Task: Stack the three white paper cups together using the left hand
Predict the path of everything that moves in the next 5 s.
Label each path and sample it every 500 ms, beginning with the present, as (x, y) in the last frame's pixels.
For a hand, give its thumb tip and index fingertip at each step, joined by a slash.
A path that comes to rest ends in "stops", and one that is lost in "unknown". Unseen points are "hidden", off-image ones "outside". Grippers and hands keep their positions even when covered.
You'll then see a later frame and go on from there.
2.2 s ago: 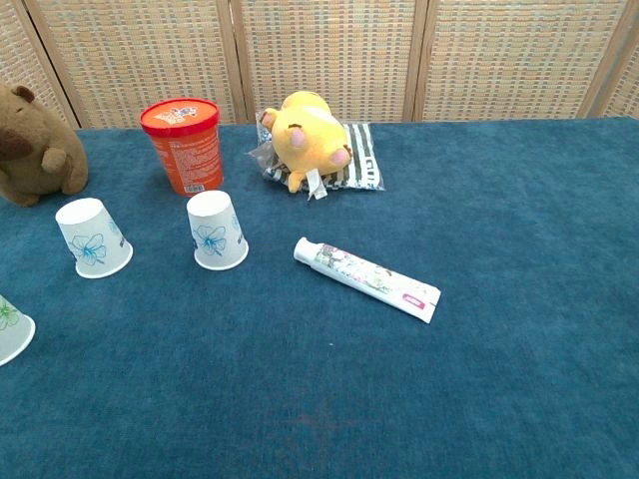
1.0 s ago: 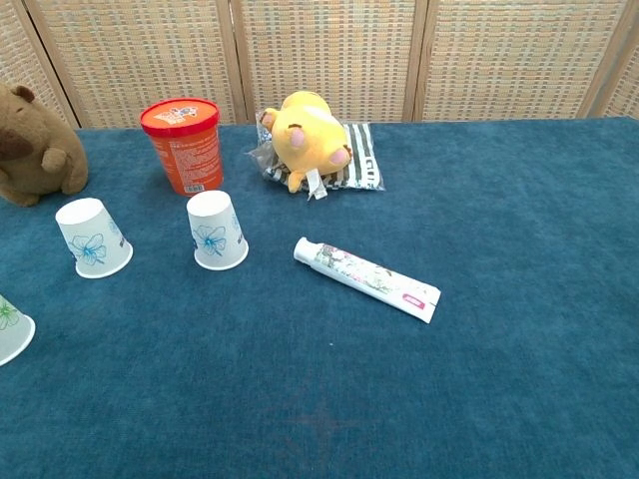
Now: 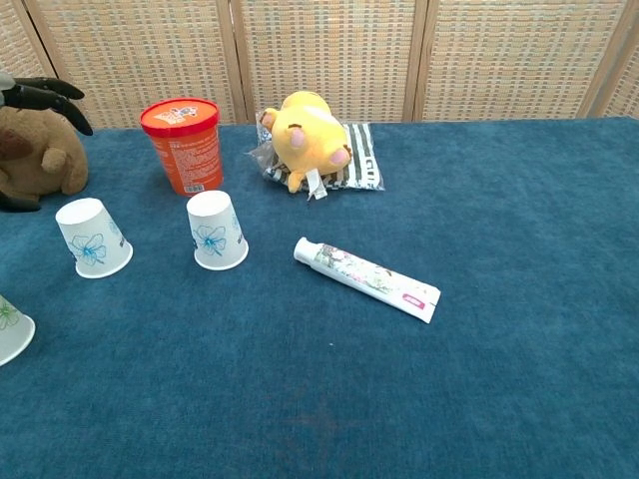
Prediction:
white paper cup with blue flower: (218, 231) (218, 231) (218, 231) (218, 231) (212, 218) (130, 190) (33, 164) (42, 183) (56, 185) (68, 201) (86, 226)
five-fingered robot hand: (39, 207)/(91, 134) (121, 203)/(163, 147) (182, 221)/(217, 174) (203, 228)/(227, 192) (195, 216)/(216, 183) (104, 187)/(129, 153) (0, 161)/(29, 125) (16, 183)/(40, 147) (28, 184)/(58, 149) (40, 189)/(80, 139) (45, 191)/(108, 113)

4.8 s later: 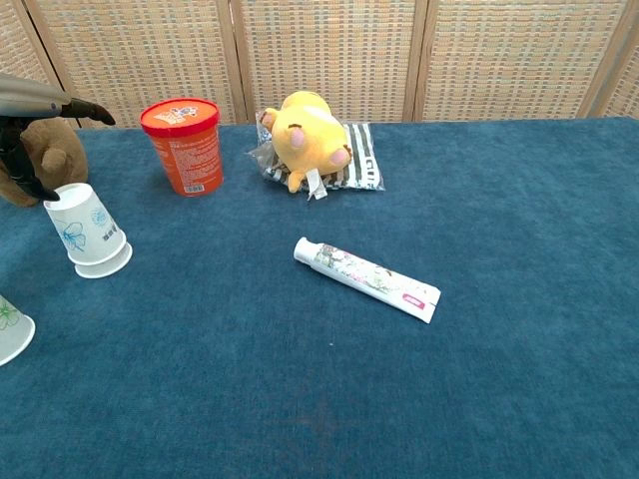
white paper cup with green flower: (10, 328) (10, 328) (10, 328) (10, 328) (10, 328) (8, 323) (11, 248) (25, 165) (44, 159) (56, 170) (80, 213)
five-fingered robot hand: (57, 198)/(113, 123) (28, 181)/(101, 98) outside outside outside (0, 304)/(0, 257) outside (3, 166)/(11, 126) (17, 163)/(43, 124) (35, 174)/(61, 136) (42, 188)/(89, 136)

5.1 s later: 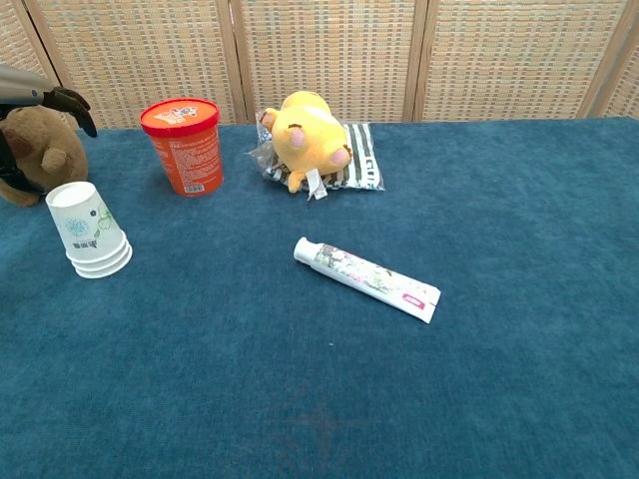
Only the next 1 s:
five-fingered robot hand: (43, 191)/(95, 136) (49, 170)/(101, 89) (4, 250)/(45, 111)

